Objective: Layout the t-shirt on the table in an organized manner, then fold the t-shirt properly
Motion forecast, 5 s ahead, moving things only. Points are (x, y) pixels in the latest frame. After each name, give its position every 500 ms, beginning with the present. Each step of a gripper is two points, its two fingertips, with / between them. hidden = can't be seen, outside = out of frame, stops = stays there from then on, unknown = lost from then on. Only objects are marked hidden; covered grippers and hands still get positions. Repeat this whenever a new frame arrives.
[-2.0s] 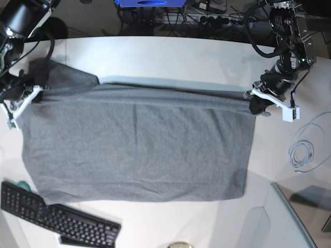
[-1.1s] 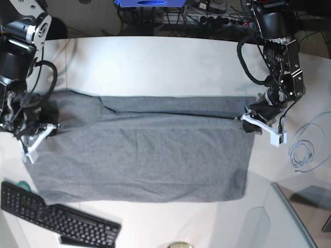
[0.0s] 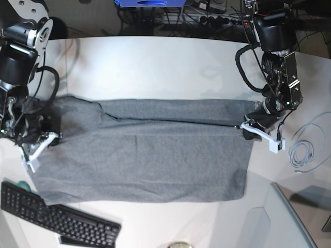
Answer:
grey t-shirt: (138, 149) (138, 150) (138, 150) (138, 150) (138, 150) (138, 150) (138, 149) (142, 147) (145, 146) stops
robot's left gripper: (247, 137)/(246, 137) (247, 137)/(247, 137) (265, 144)/(239, 153) (282, 104)/(258, 117) (270, 106)/(252, 122) (245, 119)/(244, 120) (251, 117)/(251, 118) (261, 114)/(260, 114) (262, 113)/(262, 114) (264, 117)/(263, 117) (263, 112)/(263, 113)
robot's right gripper: (55, 145)/(55, 145) (63, 153)/(63, 153) (61, 164)/(43, 162) (47, 125)/(29, 121) (29, 100)/(19, 89) (29, 107)/(24, 95) (34, 119)/(34, 119) (22, 113)/(22, 113) (18, 121)/(18, 121) (43, 105)/(35, 94) (29, 110)/(27, 98)

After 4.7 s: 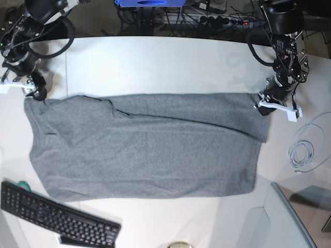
grey t-shirt: (145, 146) (146, 145) (147, 134) (149, 119) (150, 107) stops
robot's left gripper: (263, 113)/(263, 113) (263, 113)/(263, 113) (267, 115)/(266, 115) (292, 125)/(291, 125) (280, 74)/(279, 75) (279, 75)/(278, 76) (276, 79)/(275, 80) (276, 71)/(276, 71) (305, 69)/(288, 80) (275, 123)/(275, 123) (271, 112)/(271, 112)
robot's right gripper: (37, 100)/(32, 87) (31, 114)/(29, 102) (23, 102)/(23, 101) (16, 116)/(16, 115) (22, 71)/(21, 70) (21, 63)/(21, 62) (21, 66)/(21, 65) (27, 65)/(23, 57) (14, 83)/(6, 69) (24, 147)/(12, 138) (43, 147)/(30, 141)

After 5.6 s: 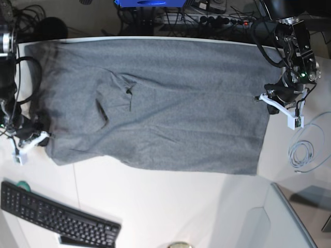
grey t-shirt: (150, 105) (153, 103) (155, 103) (156, 102) (156, 103) (153, 104) (155, 103) stops
robot's left gripper: (271, 111)/(271, 111) (271, 110)/(271, 110) (271, 111)/(271, 111) (273, 111)/(273, 111) (275, 110)/(275, 110) (276, 111)/(276, 111) (276, 112)/(276, 112) (281, 132)/(281, 132) (275, 147)/(250, 154) (264, 150)/(243, 157) (252, 157)/(251, 157)
robot's right gripper: (45, 147)/(45, 147) (47, 132)/(47, 132) (72, 86)/(68, 86) (49, 146)/(36, 138) (65, 140)/(54, 132) (53, 153)/(52, 153) (61, 153)/(60, 153) (73, 126)/(73, 126) (70, 134)/(69, 134) stops

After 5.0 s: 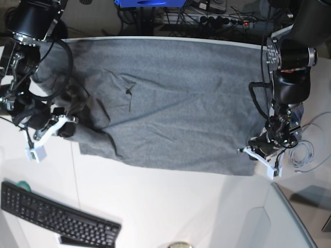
grey t-shirt: (157, 102) (156, 96) (155, 95) (155, 95) (155, 95) (154, 95) (155, 99) (156, 105) (154, 104) stops
robot's left gripper: (252, 157)/(251, 157) (262, 129)/(261, 129) (272, 108)/(256, 112) (287, 128)/(272, 136) (270, 132)/(257, 140) (248, 143)/(247, 144) (256, 167)/(255, 167) (259, 184)/(258, 185) (260, 175)/(259, 176) (264, 164)/(263, 164) (264, 168)/(263, 168)
robot's right gripper: (70, 137)/(69, 137) (70, 136)/(70, 136) (70, 136)/(70, 136) (70, 136)/(70, 136) (70, 136)/(70, 136) (67, 142)/(66, 142) (73, 160)/(72, 160) (56, 186)/(55, 186) (52, 173)/(51, 173) (55, 179)/(53, 179) (60, 152)/(60, 152)

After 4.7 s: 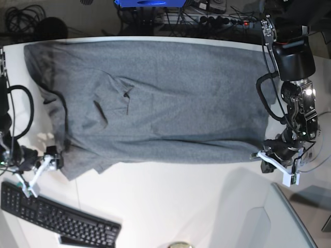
robot's right gripper: (61, 169)/(42, 170) (72, 143)/(72, 143) (46, 136)/(45, 136) (56, 130)/(55, 130) (34, 123)/(34, 123) (56, 171)/(43, 171) (59, 162)/(39, 158) (48, 162)/(46, 161) (54, 161)/(40, 158) (47, 162)/(46, 162) (59, 161)/(46, 158)

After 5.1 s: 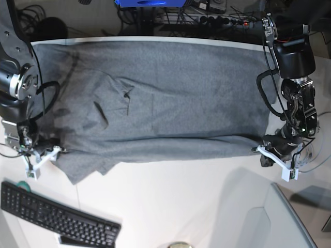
grey t-shirt: (148, 102) (148, 102) (148, 102) (147, 101) (146, 100) (147, 98) (147, 97) (148, 97) (148, 98) (149, 104) (149, 110)
robot's left gripper: (265, 164)/(264, 164) (265, 164)/(264, 164) (265, 164)/(264, 164) (264, 159)/(263, 160) (264, 159)/(263, 159) (264, 156)/(262, 156) (266, 156)/(265, 156) (266, 156)/(265, 156) (266, 157)/(264, 157) (265, 157)/(264, 157) (269, 177)/(268, 177)
robot's right gripper: (56, 159)/(44, 157) (50, 156)/(50, 156) (55, 150)/(40, 149) (44, 145)/(43, 144) (42, 143)/(41, 143) (45, 144)/(28, 145) (58, 152)/(43, 151) (62, 156)/(47, 155) (73, 157)/(58, 155) (67, 161)/(66, 161) (58, 177)/(57, 177)

